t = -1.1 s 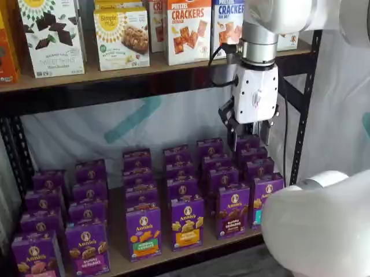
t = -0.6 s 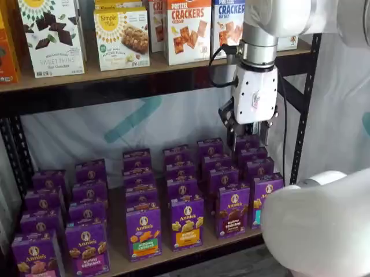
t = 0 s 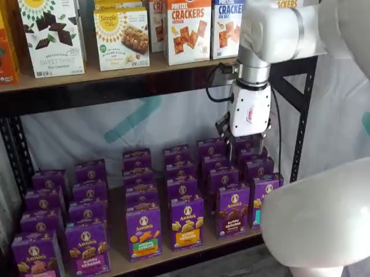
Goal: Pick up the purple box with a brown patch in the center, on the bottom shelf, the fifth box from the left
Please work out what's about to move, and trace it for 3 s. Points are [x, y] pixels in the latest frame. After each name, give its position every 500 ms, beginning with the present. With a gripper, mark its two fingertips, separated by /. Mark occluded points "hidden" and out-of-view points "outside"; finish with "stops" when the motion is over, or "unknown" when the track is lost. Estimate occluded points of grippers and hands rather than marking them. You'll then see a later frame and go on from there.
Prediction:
robot gripper: [230, 161]/[260, 155] [227, 173]/[256, 167] [226, 188]/[253, 182] [227, 202]/[253, 197] [227, 207]/[252, 201] [225, 205]/[250, 200] [223, 203]/[246, 198]

